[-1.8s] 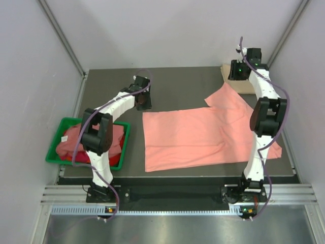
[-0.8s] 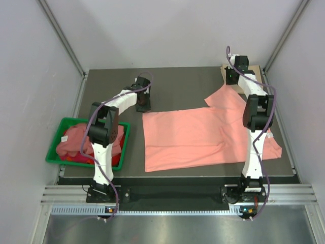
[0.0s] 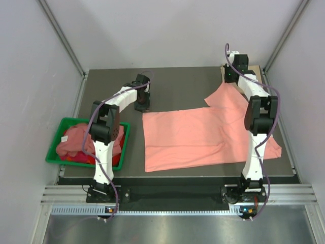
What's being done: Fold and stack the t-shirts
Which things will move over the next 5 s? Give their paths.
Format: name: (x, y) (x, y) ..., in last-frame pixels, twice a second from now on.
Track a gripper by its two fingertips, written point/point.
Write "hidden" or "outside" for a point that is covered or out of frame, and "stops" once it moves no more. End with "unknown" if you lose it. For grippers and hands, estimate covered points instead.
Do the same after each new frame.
salmon pink t-shirt: (210, 133) (210, 133) (210, 133) (210, 133) (210, 133) (210, 133) (210, 134) (210, 136) (211, 141) stops
robot's left gripper: (142, 111)/(147, 111) (142, 112)/(146, 113) (141, 111)/(146, 112) (141, 114)/(146, 115) (142, 115)/(146, 116) (144, 116)/(144, 116) (141, 117)/(141, 117) (145, 124)/(145, 124) (142, 130)/(142, 130) (144, 133)/(144, 133) (146, 134)/(146, 134)
robot's right gripper: (224, 79)/(224, 79) (224, 81)/(224, 81) (224, 80)/(224, 80) (223, 81)/(223, 81) (224, 81)/(224, 81) (229, 85)/(229, 85) (256, 89)/(256, 89) (267, 90)/(267, 90) (275, 110)/(275, 110) (257, 115)/(260, 117) (250, 128)/(253, 132)

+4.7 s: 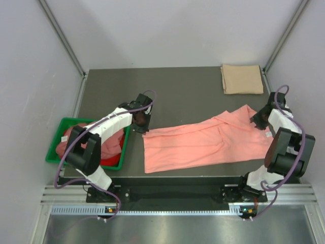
robot's left gripper: (145, 134)/(145, 134) (147, 135)/(147, 135) (146, 135)/(146, 135) (145, 134)/(145, 134) (144, 134)/(144, 134) (144, 136)/(144, 136) (141, 141)/(143, 141) (147, 134)/(150, 134) (149, 135)/(149, 135) (150, 142)/(150, 142) (150, 145)/(150, 145)
robot's right gripper: (252, 123)/(255, 126) (250, 129)/(253, 133) (251, 127)/(253, 131) (257, 125)/(257, 125) (270, 119)/(270, 119) (273, 129)/(273, 129) (271, 137)/(271, 137) (270, 139)/(270, 139) (270, 140)/(270, 140) stops

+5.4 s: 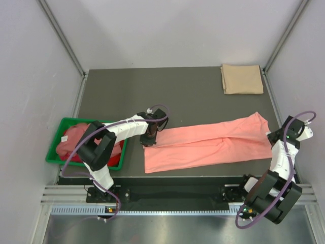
salmon pink t-shirt: (211, 144) (211, 144) (210, 144) (210, 144) (209, 144) (209, 143) (209, 143) (209, 143) (209, 140) (209, 136) (210, 132)
robot's left gripper: (146, 146)/(147, 146) (146, 146)/(147, 146) (154, 132)/(156, 132) (149, 133)/(150, 133) (146, 131)/(147, 131) (142, 125)/(146, 126) (140, 132)/(145, 132) (143, 134)/(143, 134) (143, 130)/(143, 130) (142, 120)/(142, 120) (144, 122)/(147, 122)
robot's right gripper: (273, 140)/(273, 140) (273, 144)/(273, 145) (264, 130)/(266, 133) (241, 124)/(244, 125) (245, 120)/(247, 122) (247, 115)/(250, 117) (255, 110)/(260, 113) (259, 119)/(262, 121) (260, 119)/(260, 119) (258, 109)/(258, 109) (260, 108)/(264, 111)

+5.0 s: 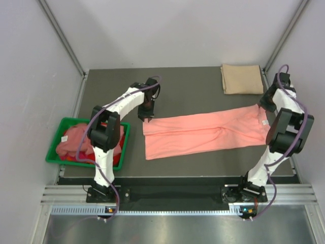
robot's left gripper: (145, 121)/(148, 122) (155, 126)/(159, 126) (161, 128)/(165, 129) (161, 128)/(165, 129) (161, 128)/(165, 129) (161, 128)/(165, 129) (168, 129)/(171, 129) (203, 132)/(206, 132) (220, 136)/(223, 135) (225, 136)/(228, 136) (228, 137)/(229, 136)
robot's right gripper: (260, 108)/(265, 111) (240, 118)/(246, 121) (234, 117)/(240, 119) (231, 118)/(237, 118) (233, 118)/(235, 119) (231, 126)/(231, 126) (229, 136)/(232, 137) (259, 135)/(263, 139) (259, 137)/(262, 141) (261, 137)/(264, 141) (261, 138)/(264, 141)

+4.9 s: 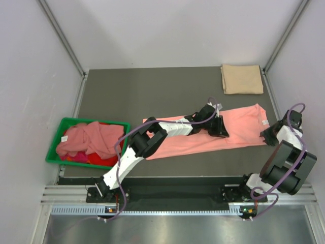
robot's left gripper: (227, 136)/(229, 136) (231, 136)/(231, 136) (232, 135)/(232, 135) (233, 135)/(233, 135) (233, 135)/(233, 135) (233, 135)/(233, 135) (233, 135)/(233, 135) (233, 135)/(233, 135) (233, 136)/(233, 136) (231, 137)/(231, 137) (231, 137)/(231, 137)
robot's right gripper: (262, 137)/(264, 140) (262, 139)/(263, 141) (262, 139)/(263, 141) (263, 140)/(265, 143) (263, 141)/(263, 142) (262, 141)/(263, 142) (263, 140)/(264, 142) (264, 140)/(264, 140) (264, 139)/(264, 139) (268, 138)/(268, 138) (265, 145)/(265, 145)

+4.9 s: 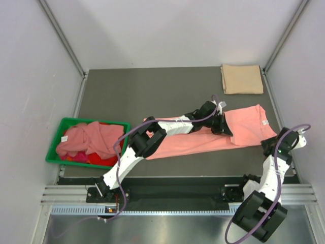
robot's left gripper: (232, 136)/(232, 136) (227, 141)/(227, 141) (226, 141)/(226, 141) (221, 142)/(222, 142) (213, 132)/(214, 132) (195, 127)/(196, 127) (192, 126)/(194, 126) (188, 127)/(191, 126) (183, 124)/(185, 124) (181, 128)/(183, 128) (181, 128)/(183, 128)
robot's right gripper: (266, 144)/(266, 144) (263, 147)/(263, 147) (269, 142)/(269, 142) (262, 144)/(262, 144) (262, 140)/(262, 140) (263, 131)/(263, 131) (257, 120)/(257, 120) (259, 113)/(260, 115) (248, 126)/(251, 130) (240, 136)/(243, 140) (239, 138)/(241, 141)

